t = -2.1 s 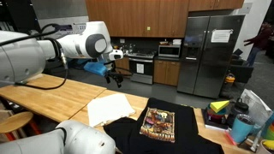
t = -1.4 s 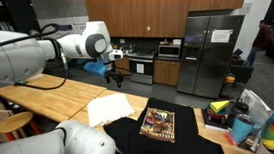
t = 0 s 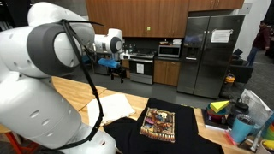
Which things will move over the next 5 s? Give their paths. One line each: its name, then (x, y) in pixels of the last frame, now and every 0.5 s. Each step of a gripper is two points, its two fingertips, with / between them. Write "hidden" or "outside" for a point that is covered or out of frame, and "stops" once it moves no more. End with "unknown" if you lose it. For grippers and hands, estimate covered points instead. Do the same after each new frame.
gripper: (122, 83)/(113, 80) (123, 84)/(114, 80) (123, 83)/(115, 80) (126, 80)/(116, 80) (124, 83)/(115, 85) (125, 85)/(116, 88) (122, 86)/(113, 89) (119, 88)/(110, 91) (120, 90)/(111, 93) (123, 92)/(114, 94) (126, 93)/(117, 95)

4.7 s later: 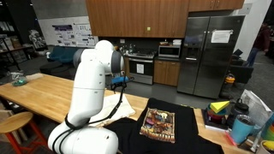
gripper: (124, 92)/(116, 94) (126, 94)/(118, 96) (126, 98)/(118, 99) (128, 99)/(120, 100) (129, 98)/(120, 100) (128, 100)/(120, 101) (129, 100)/(121, 102) (129, 101)/(121, 102) (128, 102)/(123, 103) (127, 102)/(127, 102) (131, 97)/(130, 97)

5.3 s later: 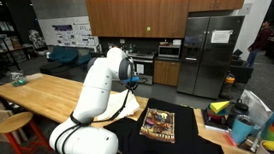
white cloth: (117, 106) (117, 104) (115, 105) (112, 106) (109, 107) (106, 107) (100, 107) (98, 107) stops
gripper: (133, 94)/(133, 94) (130, 91)/(130, 91) (121, 92)/(121, 92) (114, 91)/(114, 91) (114, 91)/(113, 91) (106, 92)/(106, 92) (98, 92)/(98, 92) (95, 95)/(93, 95) (98, 92)/(91, 94) (104, 93)/(95, 96) (107, 97)/(97, 99)

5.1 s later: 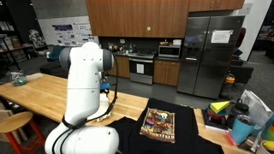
gripper: (107, 97)/(98, 99) (107, 99)/(98, 102) (107, 103)/(98, 105) (108, 103)/(99, 105) (114, 95)/(106, 98) (114, 93)/(106, 96) (112, 94)/(104, 97) (113, 98)/(105, 100) (112, 101)/(103, 103) (110, 104)/(102, 105) (108, 105)/(103, 106)

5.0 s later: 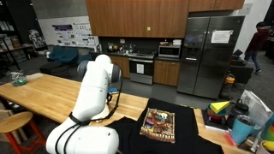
white cloth: (97, 108) (99, 108) (104, 107) (107, 106) stops
gripper: (108, 105)/(103, 106) (108, 105)/(107, 105) (115, 102)/(115, 102) (121, 99)/(116, 99) (117, 95)/(109, 96) (113, 94)/(104, 95) stops

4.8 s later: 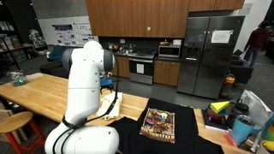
gripper: (111, 93)/(102, 94) (111, 92)/(102, 94) (110, 92)/(102, 93) (111, 93)/(103, 93) (110, 93)/(102, 93) (110, 96)/(102, 95) (108, 94)/(101, 93) (108, 95)/(101, 94) (109, 96)/(102, 95) stops

